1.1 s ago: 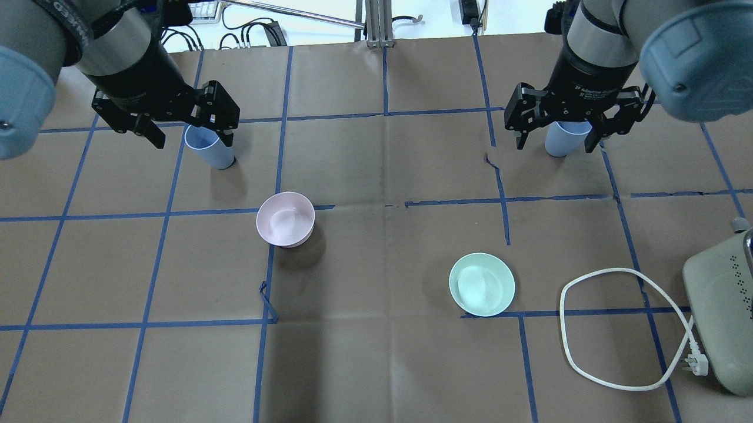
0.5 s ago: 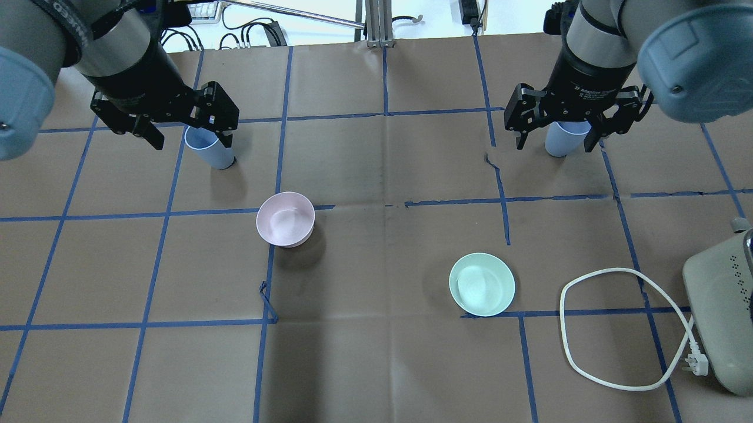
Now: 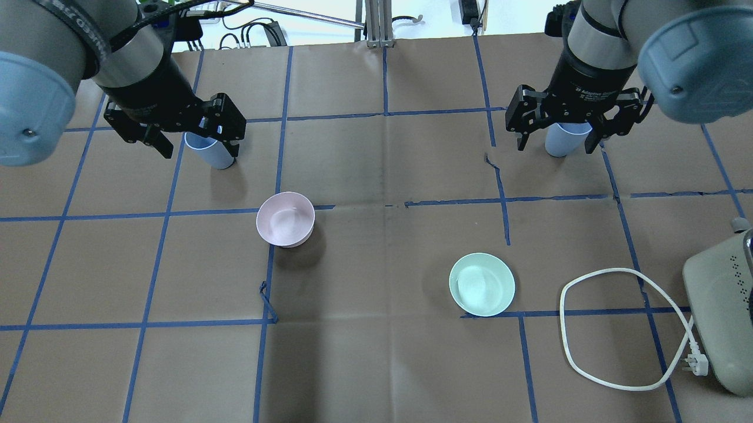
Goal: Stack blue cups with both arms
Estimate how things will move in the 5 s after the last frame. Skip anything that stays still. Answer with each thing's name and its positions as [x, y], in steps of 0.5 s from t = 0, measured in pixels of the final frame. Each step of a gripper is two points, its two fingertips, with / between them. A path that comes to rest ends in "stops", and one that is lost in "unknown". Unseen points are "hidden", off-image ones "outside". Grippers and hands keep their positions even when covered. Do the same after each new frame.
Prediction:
blue cup: [209, 145] [209, 145] [209, 145] [209, 145] [209, 145] [209, 145] [251, 139] [307, 132] [357, 130] [375, 135] [380, 137]
blue cup: [569, 129] [569, 129] [569, 129] [569, 129] [569, 129] [569, 129] [570, 130] [570, 130] [575, 122] [583, 107] [585, 104]
robot's left gripper: [173, 151]/[234, 149] [165, 149]/[221, 148] [181, 142]/[231, 140] [183, 125]/[226, 122] [198, 129]/[236, 127] [212, 135]/[236, 134] [227, 131]/[231, 131] [288, 112]/[291, 112] [373, 119]/[375, 119] [386, 129]/[395, 129] [371, 117]/[409, 116]
robot's right gripper: [522, 146]/[584, 149] [520, 140]/[581, 144] [523, 127]/[583, 130] [564, 76]/[619, 75] [593, 78]/[642, 74] [579, 110]/[623, 107] [572, 129]/[612, 127] [582, 134]/[597, 133] [595, 118]/[597, 118] [616, 101]/[618, 101] [627, 101]/[630, 101]

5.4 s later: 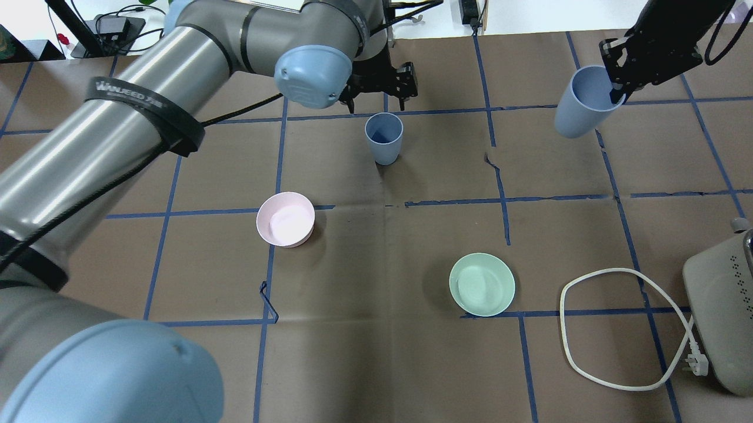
blue cup: [587, 101] [520, 80] [418, 82] [380, 88] [377, 99] [379, 111] [380, 119] stops
robot's left gripper: [329, 99]/[377, 94] [240, 112]/[294, 102] [202, 135]/[262, 124] [190, 141]/[253, 133] [184, 139]/[248, 136] [179, 140]/[243, 139] stops
robot's right gripper: [598, 95]/[600, 95] [518, 75]/[520, 75] [437, 81]/[439, 82] [399, 90]/[402, 90] [398, 99]/[400, 99] [399, 111]/[401, 111] [399, 115]/[402, 115] [400, 76]/[438, 83] [477, 72]/[533, 75] [532, 122]/[595, 125] [526, 133]/[589, 136]

